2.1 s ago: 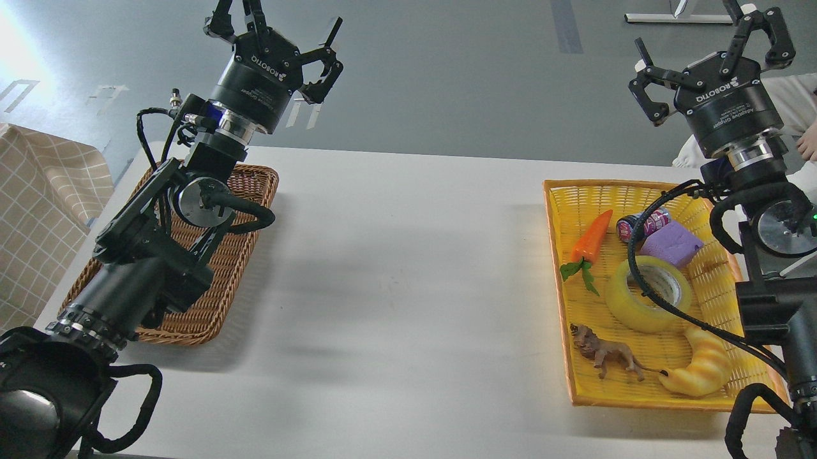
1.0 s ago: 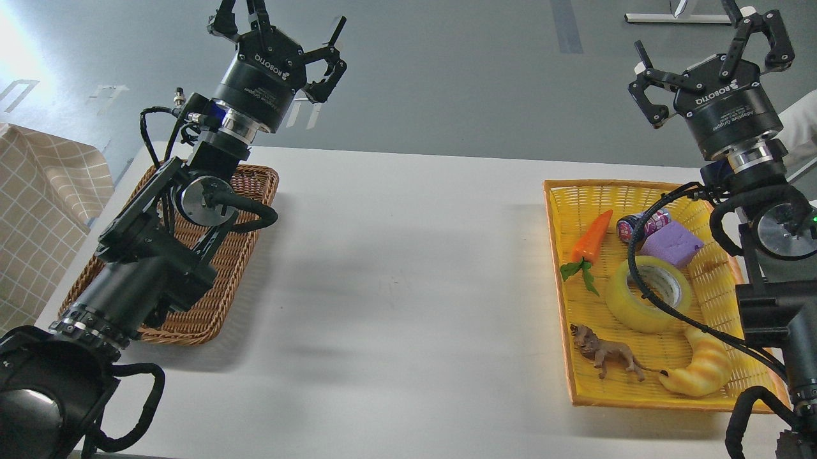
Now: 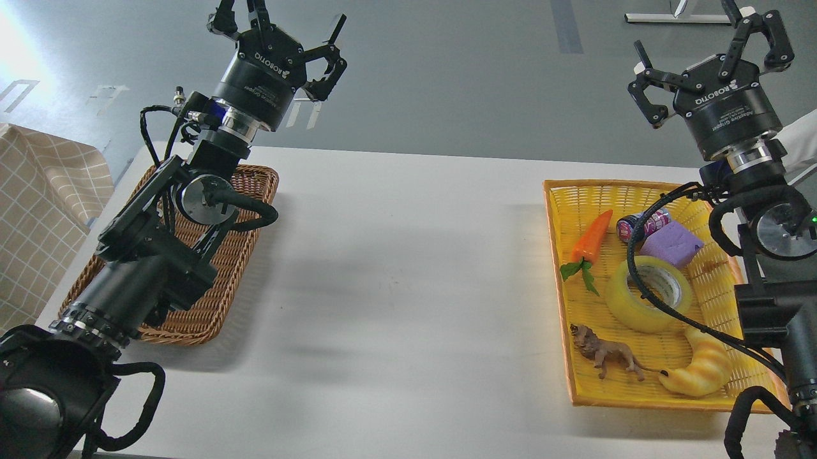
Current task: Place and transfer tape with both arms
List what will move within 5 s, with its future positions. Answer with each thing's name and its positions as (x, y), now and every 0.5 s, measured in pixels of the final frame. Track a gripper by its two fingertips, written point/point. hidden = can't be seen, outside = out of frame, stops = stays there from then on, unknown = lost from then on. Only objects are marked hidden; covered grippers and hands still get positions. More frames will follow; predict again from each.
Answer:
robot's right gripper: outside/(645, 38) outside/(645, 38) outside/(645, 38) outside/(644, 39) (713, 24)/(658, 89) (686, 86)/(692, 140) (703, 225)/(746, 252) (696, 264)/(750, 272) (666, 282)/(714, 288) (658, 289)/(695, 293) (671, 291)/(692, 293)

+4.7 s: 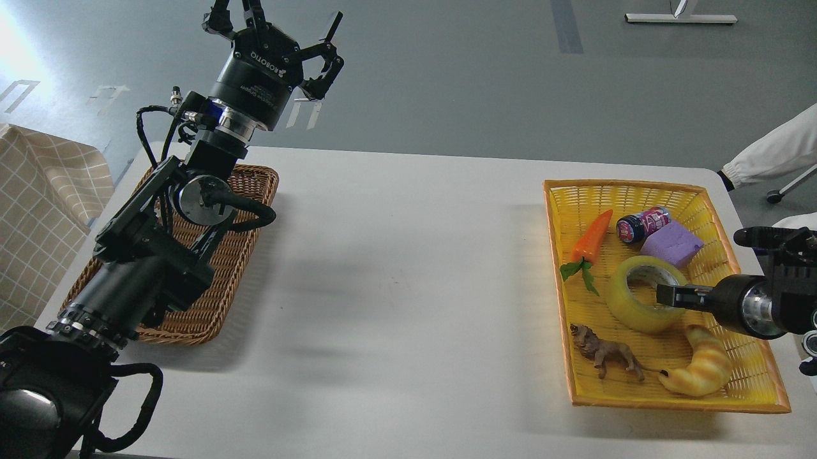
yellow tape roll: (648, 293) (648, 271) (647, 249) (598, 207) (519, 174) (452, 223) (419, 254) (416, 263) (422, 265) stops
robot's right gripper: (660, 292)/(694, 296) (679, 291)/(681, 291) (673, 251)/(673, 251) (653, 185)/(653, 185) (533, 171)/(533, 171) (475, 225)/(475, 225) (434, 255)/(434, 255) (434, 255)/(434, 255) (436, 256)/(450, 251) (423, 258)/(459, 246) (421, 204)/(468, 194)

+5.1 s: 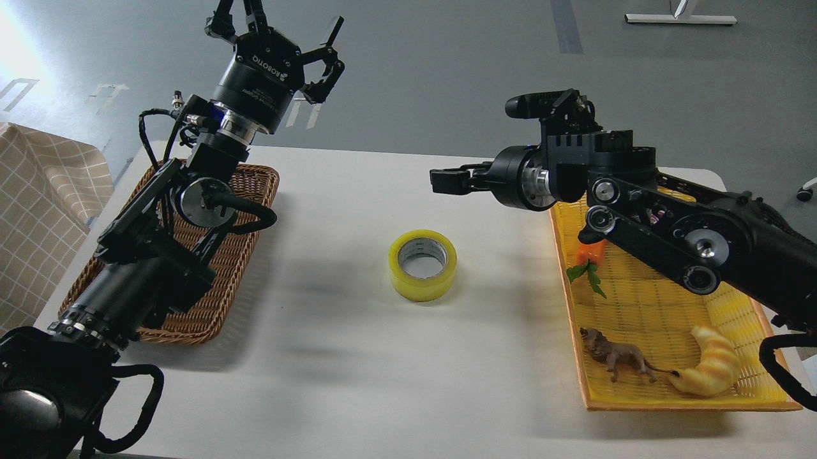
robot's left gripper: outside/(333, 15) outside/(333, 19) outside/(334, 21) outside/(337, 24) outside/(345, 30) outside/(345, 31) outside/(364, 51) (374, 48)/(366, 90) (401, 118)/(369, 129) (400, 194)/(363, 176) (391, 220)/(354, 194)
robot's right gripper: (430, 182)/(478, 175) (479, 86)/(520, 107) outside/(578, 57) outside/(592, 18) (674, 5)/(595, 52) (684, 12)/(604, 55) (686, 15)/(606, 58) (683, 30)/(605, 71) (674, 43)/(599, 83) (672, 58)/(599, 97) (670, 72)/(598, 109)

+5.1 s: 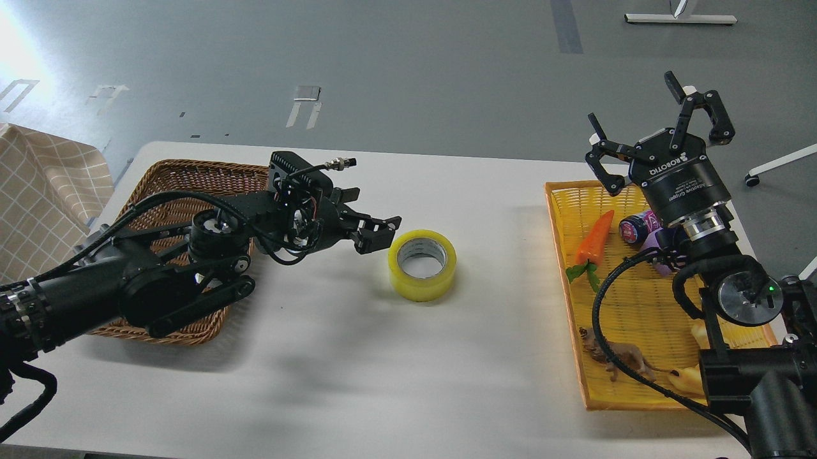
yellow tape roll: (423, 265) (423, 265) (423, 265) (422, 265) (421, 265) (398, 233) (360, 189) (301, 151) (236, 172) (195, 202) (183, 230)
robot's left gripper: (397, 222)/(359, 196) (417, 243)/(379, 217) (418, 257)/(380, 232) (421, 255)/(394, 240) (404, 247)/(404, 247) (403, 211)/(403, 211) (371, 152)/(371, 152) (281, 128)/(281, 128) (199, 141)/(199, 141) (172, 183)/(172, 183) (157, 214)/(157, 214)
robot's right gripper: (669, 74)/(598, 111) (669, 79)/(598, 116) (669, 81)/(598, 117) (668, 88)/(598, 123) stops

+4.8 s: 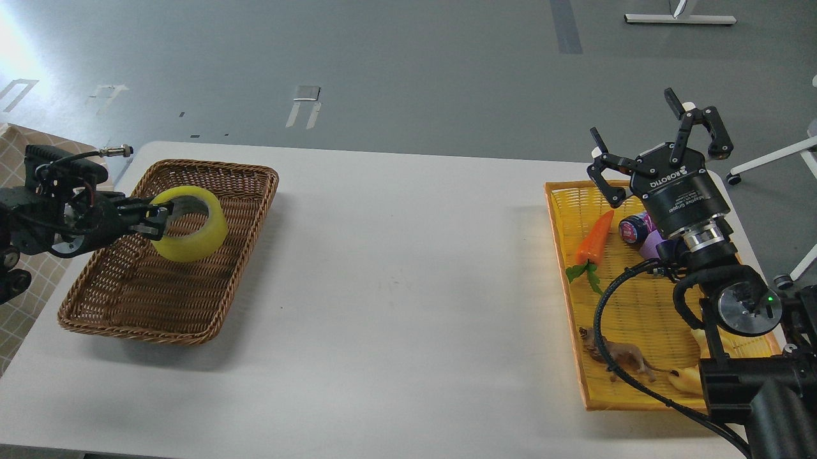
yellow tape roll: (188, 224) (176, 240) (167, 247) (171, 248) stops
robot's left gripper: (165, 205)/(165, 205) (152, 224)/(152, 224) (142, 233)/(142, 233) (152, 235)/(142, 233) (162, 232)/(128, 227) (155, 142)/(108, 150) outside/(172, 26) outside outside/(360, 1) outside/(371, 13) outside/(364, 20)
robot's right gripper: (669, 91)/(600, 125) (669, 91)/(600, 126) (669, 93)/(600, 128) (668, 94)/(600, 128) (670, 93)/(600, 127) (669, 93)/(600, 127) (663, 85)/(595, 121) (675, 65)/(604, 103) (686, 25)/(612, 68) (683, 16)/(611, 63) (672, 4)/(601, 54)

